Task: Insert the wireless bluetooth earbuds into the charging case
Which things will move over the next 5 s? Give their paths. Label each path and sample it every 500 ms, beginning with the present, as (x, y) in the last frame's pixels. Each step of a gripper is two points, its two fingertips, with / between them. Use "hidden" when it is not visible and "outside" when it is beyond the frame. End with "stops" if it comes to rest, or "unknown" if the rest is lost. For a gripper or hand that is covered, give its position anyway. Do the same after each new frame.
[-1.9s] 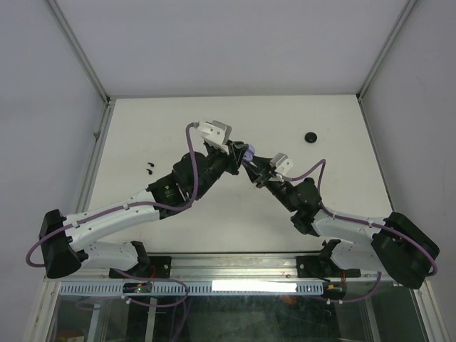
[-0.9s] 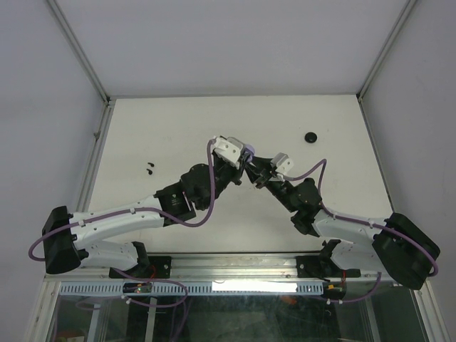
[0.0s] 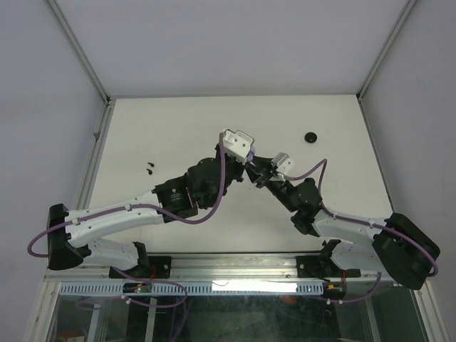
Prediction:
purple charging case: (248, 152) hidden hidden hidden (244, 155) (239, 162) (237, 163) (235, 169) (245, 176) (255, 184) (258, 187)
robot's left gripper: (245, 148)/(248, 150) (246, 153)/(249, 155) (245, 154)/(250, 157) (242, 151)/(256, 158) (216, 135)/(236, 142) (221, 146)/(237, 154) (236, 158)/(245, 166) (235, 158)/(241, 169) (197, 142)/(219, 148) (160, 147)/(188, 149) (152, 147)/(180, 148)
robot's right gripper: (241, 158)/(245, 154) (241, 158)/(245, 154) (241, 158)/(245, 154) (241, 158)/(245, 154) (239, 162)/(243, 158) (234, 168)/(236, 163) (231, 170)/(233, 166) (230, 177)/(230, 173) (241, 178)/(243, 176) (255, 197)/(259, 197) (252, 187)/(264, 190)

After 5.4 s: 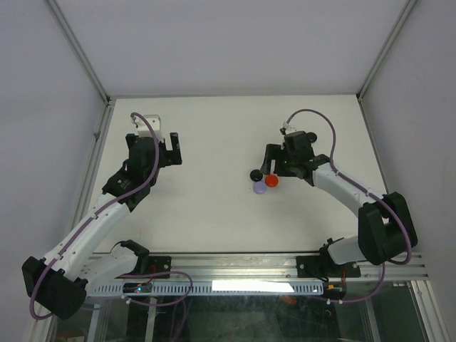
black charging case: (311, 138) (311, 138) (311, 138) (310, 137) (299, 145) (277, 153) (253, 160) (229, 168) (225, 168) (222, 167) (220, 163)
robot's left gripper: (148, 147)/(176, 146) (148, 148)/(176, 146) (146, 147)/(173, 145) (145, 147)/(172, 144) (152, 148)/(178, 146) (176, 148)/(199, 149) (199, 155)/(215, 155) (218, 165)/(228, 165) (225, 167)/(227, 167) (220, 163)/(222, 164) (219, 159)/(220, 162)
robot's right gripper: (262, 170)/(281, 171) (298, 148)/(317, 153) (305, 133)/(321, 140) (306, 134)/(318, 139) (297, 145)/(308, 147) (262, 148)/(272, 142) (238, 161)/(244, 148) (224, 175)/(226, 161) (221, 177)/(222, 162) (224, 177)/(228, 155) (228, 175)/(231, 155)

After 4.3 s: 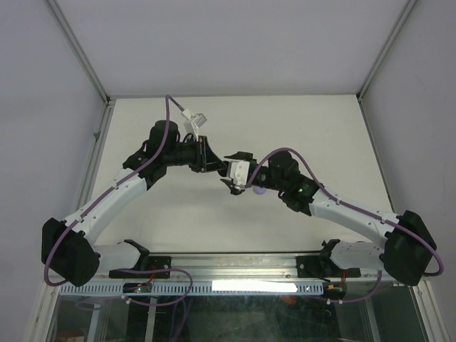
robot's left gripper: (224, 166)/(226, 166) (217, 157)/(219, 159) (221, 162)/(222, 166) (223, 166)/(224, 170) (218, 157)/(223, 169) (220, 156)/(224, 168) (223, 164)/(224, 166) (223, 165)/(223, 168) (221, 162)/(224, 168) (215, 153)/(223, 164) (208, 147)/(221, 159)
robot's right gripper: (221, 178)/(224, 158) (229, 178)/(233, 157) (224, 176)/(226, 161) (223, 175)/(223, 171) (223, 174)/(223, 170) (223, 173)/(223, 169) (222, 175)/(221, 169) (220, 178)/(220, 172) stops

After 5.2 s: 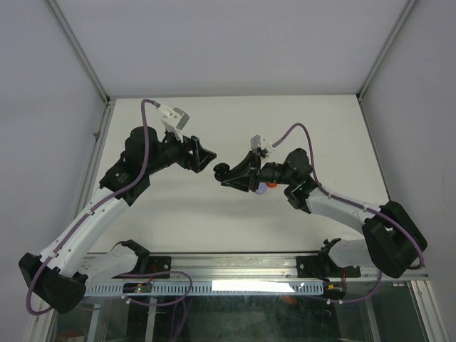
black charging case: (222, 172) (230, 182) (233, 179) (235, 176) (238, 175) (241, 174) stops
black earbud: hidden hidden hidden (149, 171) (165, 176) (191, 184) hidden hidden hidden (190, 184) (191, 182)
robot's left gripper: (199, 144)/(215, 154) (157, 155)/(177, 152) (144, 169)/(157, 164) (145, 173)/(154, 170) (153, 173)/(156, 172) (196, 185)/(200, 186) (190, 186)/(201, 189) (179, 183)/(190, 186) (181, 177)/(192, 177) (186, 181)/(192, 182) (191, 181)/(192, 181)
robot's right gripper: (221, 181)/(221, 177) (230, 194)/(231, 190) (234, 185)/(236, 180) (235, 184)/(237, 180) (236, 184)/(238, 179) (239, 181)/(241, 177) (242, 181)/(244, 177) stops

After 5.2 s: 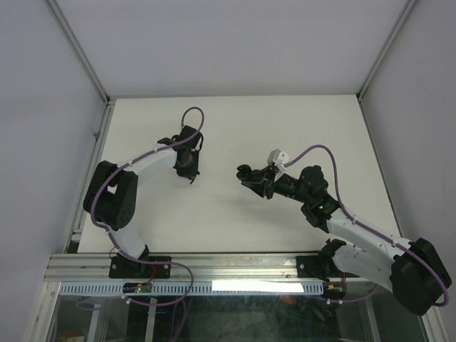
black charging case: (244, 172) (243, 166) (243, 159) (242, 156) (241, 154) (241, 153) (241, 154) (240, 154) (240, 154) (243, 158) (246, 160)
black earbud: (192, 181) (204, 152) (209, 142) hidden hidden hidden hidden hidden hidden hidden hidden
robot's left gripper: (193, 178)/(194, 178) (204, 142)/(205, 142) (214, 137)/(215, 137) (231, 146)/(231, 147) (239, 152)/(240, 153) (237, 148)/(237, 149) (236, 150)/(237, 150) (235, 152)/(236, 154) (224, 150)/(234, 156) (185, 147)/(202, 146) (148, 165)/(162, 160)
robot's right gripper: (242, 181)/(244, 177) (241, 175)/(243, 171) (239, 163)/(241, 159) (234, 161)/(237, 157) (234, 161)/(236, 156) (234, 161)/(236, 157) (234, 161)/(236, 157) (233, 162)/(236, 158) (234, 161)/(236, 157) (239, 165)/(242, 161) (241, 167)/(244, 163)

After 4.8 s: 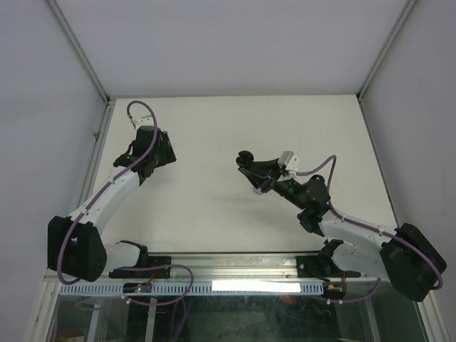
black charging case: (245, 159) (248, 161) (250, 162) (255, 161) (259, 162) (260, 162) (260, 162) stops
black earbud: hidden (151, 165) (151, 165) (177, 169) hidden (200, 187) (200, 187) (200, 187) (200, 186) hidden hidden
robot's left gripper: (155, 159)/(171, 154) (145, 165)/(156, 160) (150, 165)/(155, 163) (175, 169)/(178, 169) (202, 189)/(207, 192) (187, 187)/(196, 190) (182, 180)/(194, 181) (193, 182)/(203, 181) (196, 186)/(202, 185) (196, 185)/(201, 185) (187, 184)/(195, 184)
robot's right gripper: (240, 166)/(243, 162) (243, 168)/(246, 164) (245, 169)/(248, 165) (249, 168)/(252, 164) (255, 167)/(258, 164) (255, 168)/(258, 164) (254, 168)/(258, 165) stops

